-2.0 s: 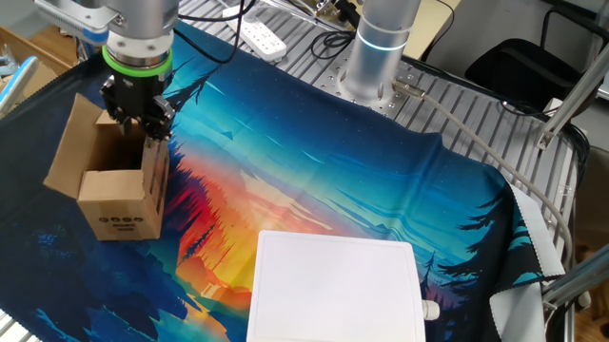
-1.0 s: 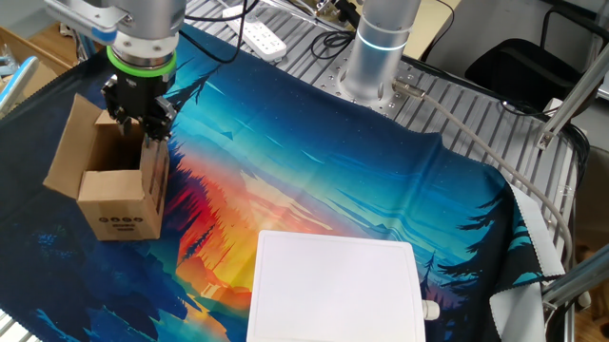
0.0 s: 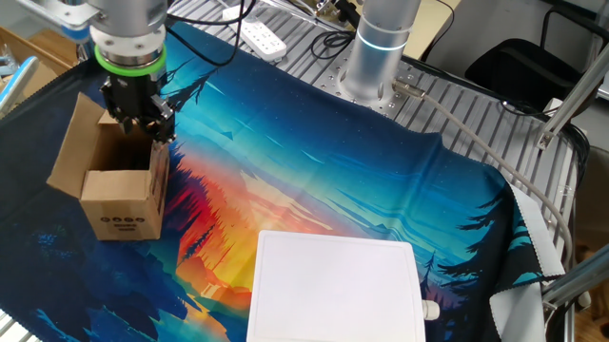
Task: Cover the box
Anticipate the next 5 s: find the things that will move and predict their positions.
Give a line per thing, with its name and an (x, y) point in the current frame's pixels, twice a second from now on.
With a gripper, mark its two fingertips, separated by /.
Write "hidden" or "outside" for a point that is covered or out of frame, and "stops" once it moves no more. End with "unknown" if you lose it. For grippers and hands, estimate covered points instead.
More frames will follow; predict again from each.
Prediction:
gripper: (159, 147)/(131, 132) (153, 146)/(134, 135) (159, 146)/(131, 131) (158, 144)/(127, 132) (142, 149)/(110, 137) (137, 154)/(111, 145) (139, 155)/(118, 147) (145, 160)/(125, 153) (143, 160)/(123, 152) (137, 157)/(116, 149) (134, 160)/(113, 152)

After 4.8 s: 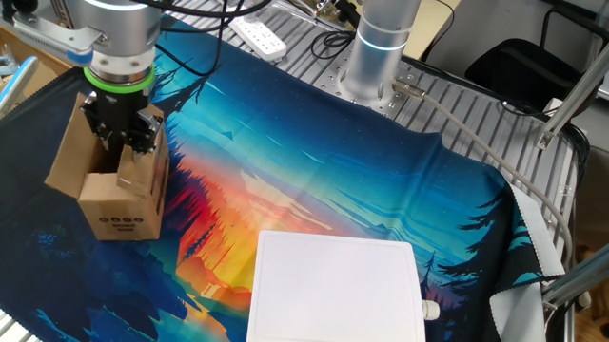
gripper: (134, 158)/(114, 149) (132, 165)/(112, 157) (135, 167)/(112, 158) (138, 168)/(107, 156) (131, 155)/(99, 142) (125, 151)/(92, 138) (124, 148)/(93, 135) (124, 149)/(96, 135) (122, 150)/(96, 135) (120, 149)/(91, 137) (94, 155)/(61, 144)

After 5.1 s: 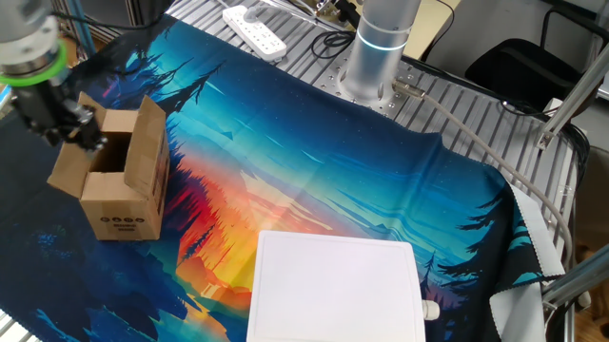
gripper: (94, 155)/(61, 144) (85, 163)/(53, 153) (94, 164)/(63, 154) (112, 157)/(82, 145) (122, 155)/(93, 143) (122, 154)/(96, 142) (123, 149)/(99, 136) (124, 143)/(99, 131) (129, 147)/(103, 136) (134, 149)/(109, 138) (139, 154)/(114, 143)

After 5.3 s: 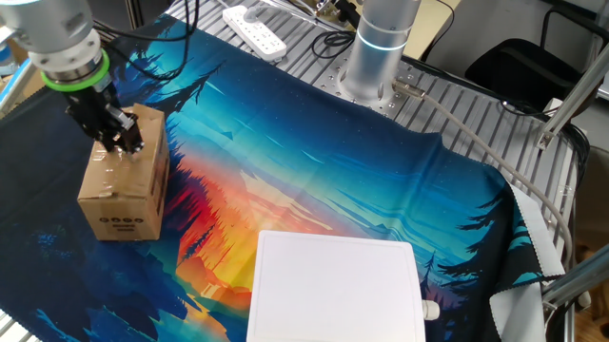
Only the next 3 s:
gripper: (135, 158)/(114, 150) (132, 160)/(123, 156) (130, 163)/(121, 159) (129, 163)/(120, 159) (132, 157)/(116, 148) (129, 145)/(114, 133) (120, 121)/(107, 108)

